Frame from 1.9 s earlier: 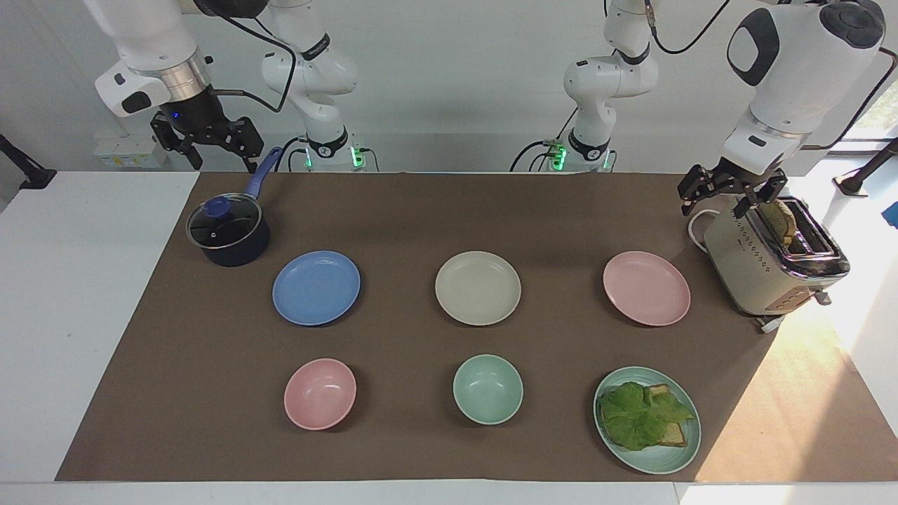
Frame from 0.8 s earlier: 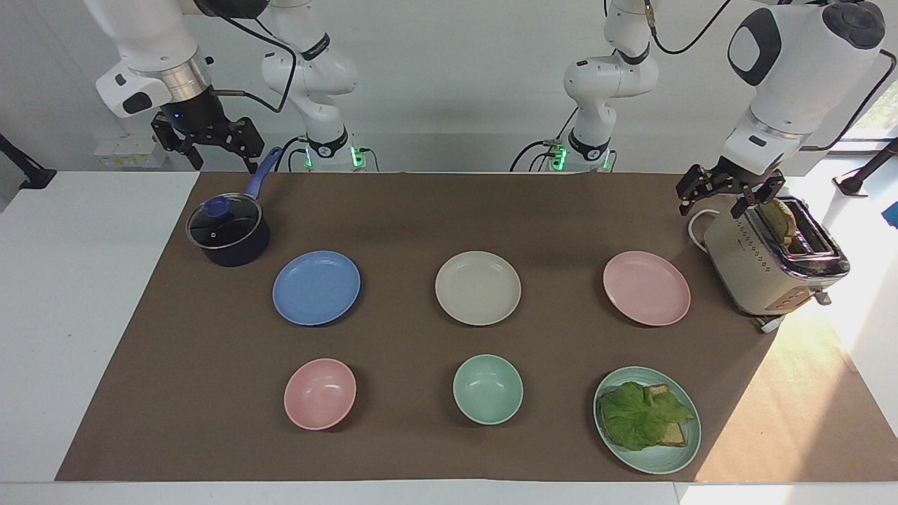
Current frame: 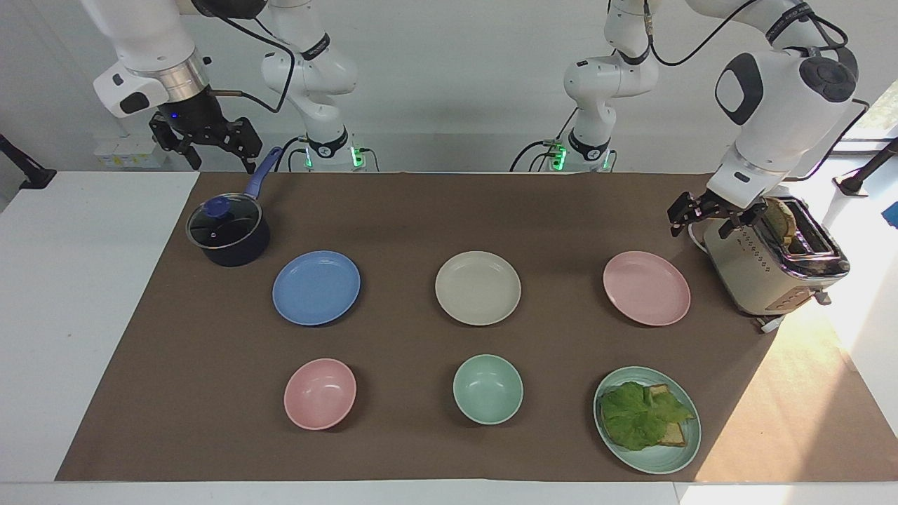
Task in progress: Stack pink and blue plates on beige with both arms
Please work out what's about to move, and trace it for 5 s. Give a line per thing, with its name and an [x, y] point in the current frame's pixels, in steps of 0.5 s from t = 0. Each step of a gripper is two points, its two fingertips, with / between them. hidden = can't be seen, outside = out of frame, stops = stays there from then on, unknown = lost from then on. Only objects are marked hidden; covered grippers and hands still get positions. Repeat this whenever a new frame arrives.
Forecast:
pink plate: [647, 288] [647, 288] [647, 288] [647, 288] [647, 288] [640, 288] [634, 285] [604, 278] [538, 277] [497, 284] [481, 287]
robot's left gripper: [676, 242]/[720, 243] [671, 263]/[712, 263] [668, 289]/[705, 287] [660, 284]/[695, 282] [658, 282]/[686, 281] [672, 282]/[675, 282] [674, 273]/[676, 273] [652, 262]/[654, 262] [571, 261]/[573, 261] [533, 269]/[535, 269] [527, 277]/[543, 272]

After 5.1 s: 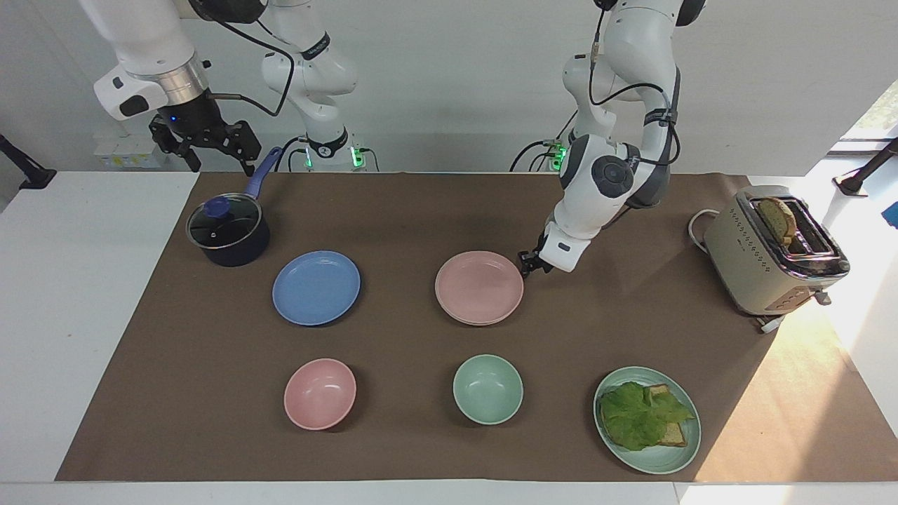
blue plate: [316, 288] [316, 288] [316, 288] [316, 288] [316, 288] [319, 288] [324, 286] [338, 276] [417, 268] [456, 269] [473, 272]
robot's left gripper: [526, 277]/[547, 271] [551, 287]/[584, 276] [628, 286]/[665, 281] [683, 266]/[727, 265] [686, 234]/[733, 234] [688, 227]/[736, 229] stops
robot's right gripper: [198, 168]/[249, 172] [198, 177]/[248, 181] [204, 230]/[250, 229] [228, 270]/[267, 267] [248, 283]/[278, 279] [270, 292]/[289, 288] [284, 290]/[286, 290] [296, 279]/[297, 279] [375, 269]/[376, 269] [421, 267]/[423, 267] [431, 276]/[432, 276]

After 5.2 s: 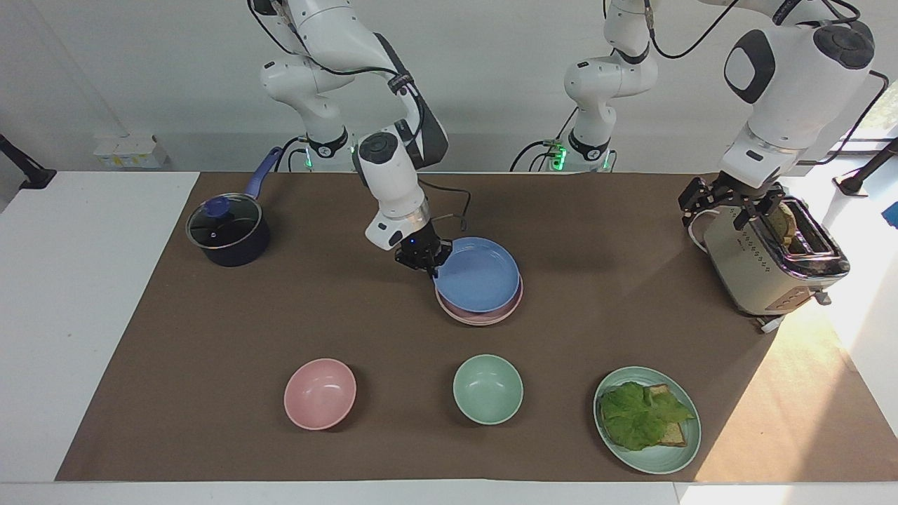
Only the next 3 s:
robot's right gripper: [435, 276]/[437, 276] [437, 282]/[439, 281] [421, 283]/[452, 278] [334, 258]/[376, 258] [229, 210]/[275, 215] [199, 164]/[248, 170] [205, 165]/[255, 170]

